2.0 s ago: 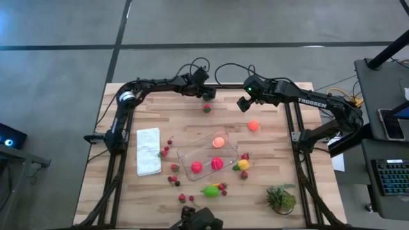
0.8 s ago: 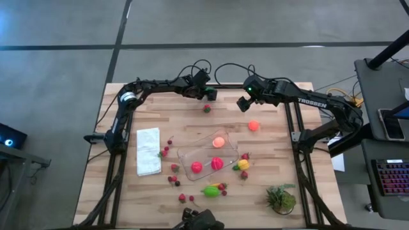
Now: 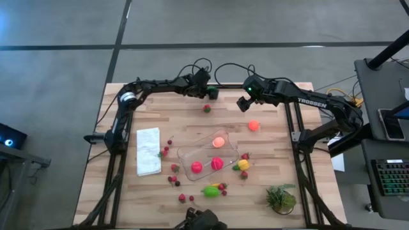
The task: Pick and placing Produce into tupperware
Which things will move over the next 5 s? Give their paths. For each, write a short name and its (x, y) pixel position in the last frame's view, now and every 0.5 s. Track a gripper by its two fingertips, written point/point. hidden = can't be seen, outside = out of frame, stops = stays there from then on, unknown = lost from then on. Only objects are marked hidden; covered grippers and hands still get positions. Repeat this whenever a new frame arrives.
robot's left gripper: (206, 94)/(215, 95) (207, 93)/(216, 94) (208, 93)/(218, 96) (207, 91)/(217, 95) (211, 88)/(221, 92) (211, 90)/(221, 93) (207, 90)/(217, 94) (205, 84)/(216, 88) (205, 84)/(216, 88) (208, 85)/(218, 88) (214, 78)/(224, 81)

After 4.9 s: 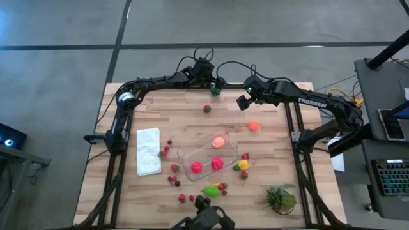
green toy watermelon: (215, 91) (215, 91) (215, 91) (215, 91) (216, 92) (213, 101) (210, 116) (210, 123) (211, 129) stops
red toy strawberry: (207, 108) (207, 108) (207, 108) (207, 108) (207, 108) (206, 110) (201, 115) (200, 116) (200, 116) hidden hidden
robot's left gripper: (214, 78)/(224, 81) (214, 78)/(222, 79) (214, 79)/(220, 79) (216, 79)/(219, 79) (215, 82)/(218, 82) (215, 92)/(218, 92) (215, 95)/(217, 96) (214, 93)/(217, 93) (199, 101)/(198, 105) (202, 109)/(201, 113) (212, 115)/(209, 120)

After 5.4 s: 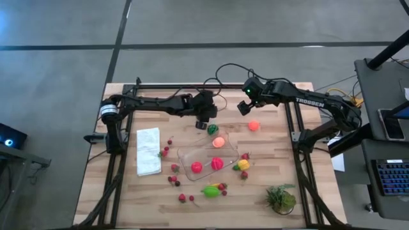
robot's left gripper: (214, 106)/(212, 113) (215, 105)/(214, 116) (212, 109)/(207, 120) (209, 117)/(203, 127) (211, 116)/(207, 124) (214, 118)/(210, 126) (213, 122)/(208, 130) (212, 122)/(208, 130) (213, 125)/(208, 133) (217, 121)/(212, 129) (216, 120)/(211, 131)

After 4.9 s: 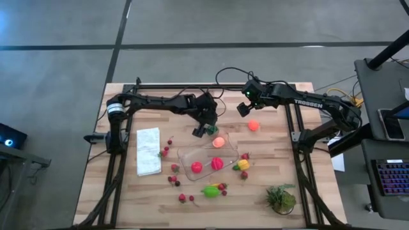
green toy watermelon: (212, 130) (212, 130) (211, 130) (210, 130) (210, 132) (210, 132) (210, 130) (209, 122) (206, 128) (203, 144) (195, 154)
robot's left gripper: (216, 120)/(212, 130) (217, 122)/(211, 133) (215, 126)/(210, 136) (216, 126)/(210, 136) (213, 128)/(208, 138) (213, 127)/(208, 137) (212, 127)/(208, 136) (212, 116)/(209, 125) (208, 114)/(208, 124) (202, 139)/(203, 149) (200, 145)/(202, 153)

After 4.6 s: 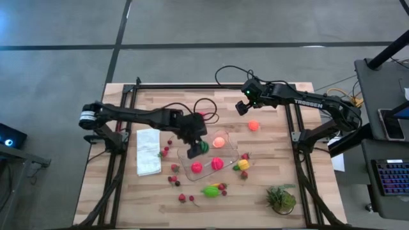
green toy watermelon: (203, 147) (193, 155) (193, 156) (195, 156) (197, 156) stops
robot's left gripper: (201, 141)/(203, 150) (200, 143)/(201, 152) (190, 130)/(193, 139) (188, 126)/(192, 135) (187, 124)/(191, 133) (189, 119)/(193, 129) stops
robot's right gripper: (240, 106)/(252, 99) (239, 106)/(251, 99) (239, 105)/(251, 99) (244, 110)/(255, 101) (251, 114)/(261, 105) (259, 121)/(267, 115) (255, 125)/(264, 122) (255, 127)/(267, 124) (250, 128)/(262, 122) (248, 130)/(258, 124) (248, 130)/(255, 125)

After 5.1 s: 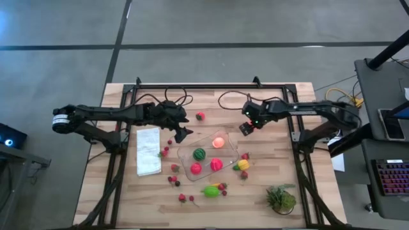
orange toy fruit: (251, 125) (240, 124) (227, 141) (224, 153) (225, 158) stops
robot's left gripper: (189, 121)/(193, 131) (175, 126)/(180, 135) (169, 122)/(175, 131) (168, 128)/(171, 137) (165, 134)/(165, 146) (166, 134)/(169, 144) (168, 137)/(173, 146) (169, 137)/(175, 145) (169, 139)/(173, 144) (167, 138)/(170, 141) (176, 135)/(177, 136)
robot's right gripper: (246, 129)/(254, 125) (236, 130)/(240, 122) (220, 148)/(224, 139) (221, 152)/(232, 141) (233, 144)/(248, 136) (236, 140)/(251, 132) (240, 135)/(255, 126) (247, 119)/(263, 116) (256, 106)/(272, 102) (260, 101)/(276, 97) (260, 101)/(276, 97)

